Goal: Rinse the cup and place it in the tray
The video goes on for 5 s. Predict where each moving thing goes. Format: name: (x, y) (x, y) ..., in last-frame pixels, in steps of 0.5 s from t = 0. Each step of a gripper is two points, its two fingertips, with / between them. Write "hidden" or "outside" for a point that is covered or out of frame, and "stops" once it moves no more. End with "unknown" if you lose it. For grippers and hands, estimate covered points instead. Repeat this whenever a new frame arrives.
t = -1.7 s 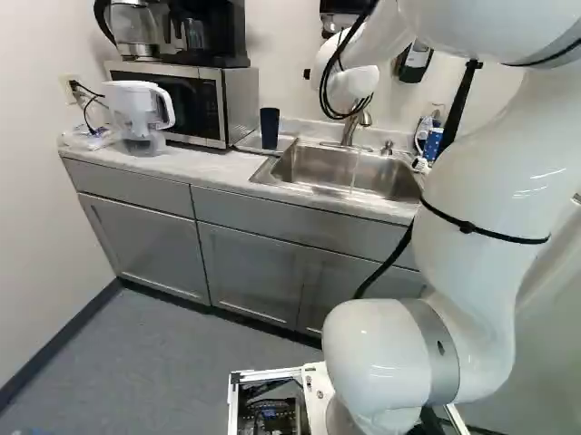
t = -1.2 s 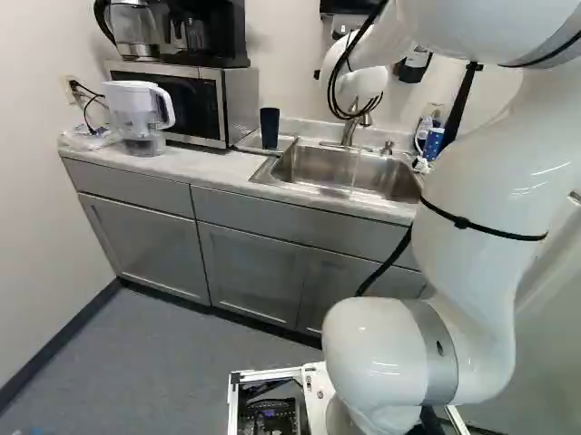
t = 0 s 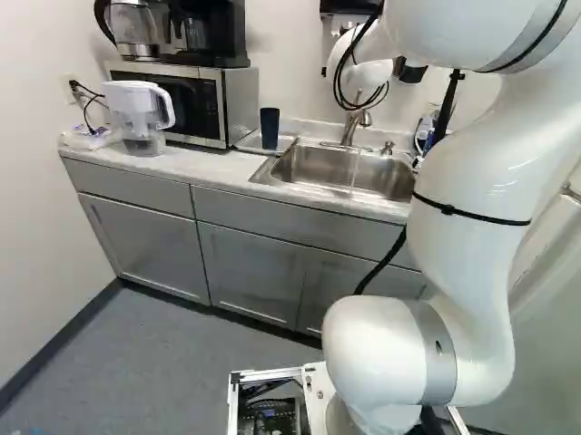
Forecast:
robot gripper: (329, 72)/(367, 75) (328, 74)/(366, 78) (328, 75)/(365, 79) (329, 74)/(366, 77) (330, 73)/(367, 77) (330, 76)/(366, 80) (329, 80)/(365, 83) (327, 84)/(364, 87) (324, 87)/(362, 91) (322, 89)/(361, 92) (316, 90)/(356, 94)

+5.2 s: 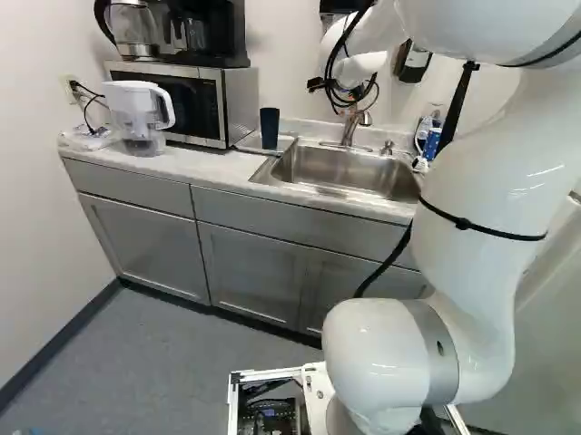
robot gripper: (312, 91)/(353, 94) (310, 101)/(351, 104) (311, 113)/(353, 117) (313, 126)/(355, 129) (317, 134)/(359, 138) (324, 134)/(366, 139) (331, 135)/(373, 141) stops

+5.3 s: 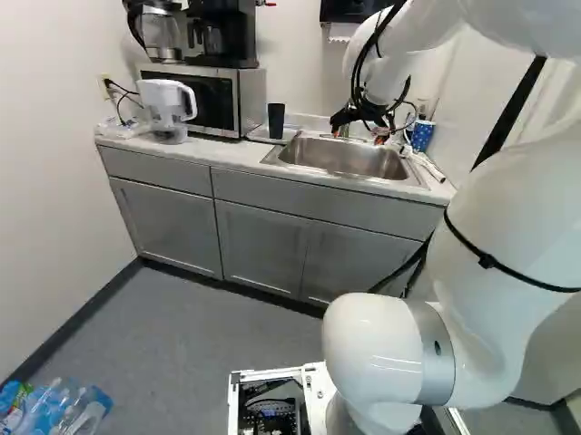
robot gripper: (335, 136)/(377, 142) (335, 136)/(377, 142) (335, 136)/(377, 142) (335, 136)/(377, 142) (335, 136)/(377, 142) (333, 139)/(375, 145) (329, 145)/(371, 151) (324, 151)/(367, 157) (315, 160)/(360, 165) (309, 169)/(355, 175) (304, 181)/(351, 188)

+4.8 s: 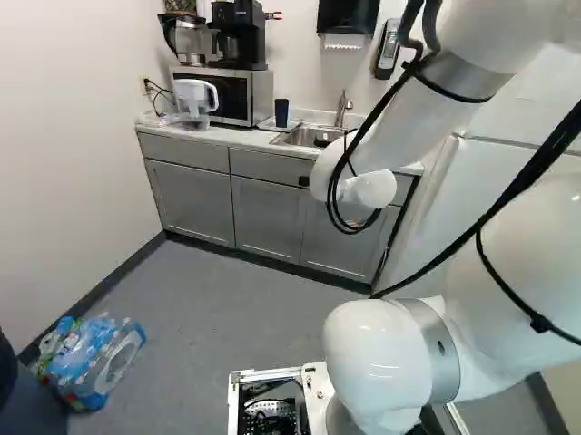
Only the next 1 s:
robot gripper: (306, 177)/(352, 183) (302, 188)/(350, 195) (300, 194)/(348, 201)

